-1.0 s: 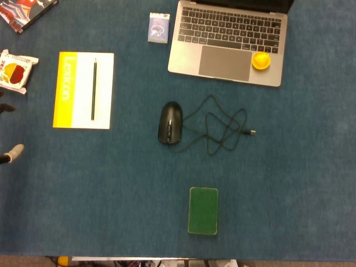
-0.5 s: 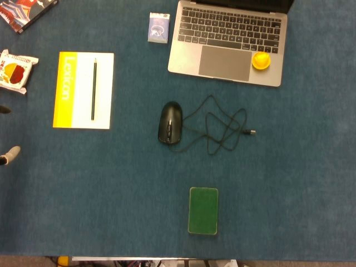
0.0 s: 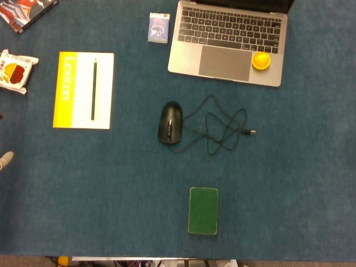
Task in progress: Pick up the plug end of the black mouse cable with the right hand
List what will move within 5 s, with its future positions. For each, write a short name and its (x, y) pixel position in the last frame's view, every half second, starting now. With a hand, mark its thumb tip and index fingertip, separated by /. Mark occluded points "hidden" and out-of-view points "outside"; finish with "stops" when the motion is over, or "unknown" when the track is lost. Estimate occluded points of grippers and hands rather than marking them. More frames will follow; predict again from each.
black mouse cable USB plug: (249, 132) (249, 132) (249, 132) (249, 132) (249, 132) (249, 132) (249, 132) (249, 132) (249, 132) (248, 131) (244, 127)
left hand: (12, 154)/(2, 116) (12, 158)/(2, 121) (10, 160)/(0, 124) (8, 163)/(0, 127) (8, 165)/(0, 128) (6, 167)/(0, 130) (4, 168)/(0, 132) (4, 169)/(0, 133) (3, 170)/(0, 134) (3, 169)/(0, 133) (2, 165)/(0, 129)
right hand: outside (329, 127)/(328, 99) (297, 125)/(293, 104) (277, 130)/(273, 113) (265, 135)/(260, 119) (255, 136)/(251, 122) (250, 136)/(246, 124) (248, 136)/(246, 126) (246, 136)/(246, 127) (246, 134)/(247, 128) (242, 130)/(243, 124)

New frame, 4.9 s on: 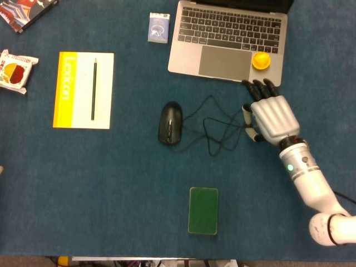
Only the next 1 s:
black mouse cable USB plug: (248, 126) (226, 129) (221, 146)
left hand: (2, 167)/(0, 131) (1, 155)/(0, 119) (8, 145)/(0, 108)
right hand: (247, 129)/(248, 123) (222, 133)/(224, 127) (217, 149)/(219, 143)

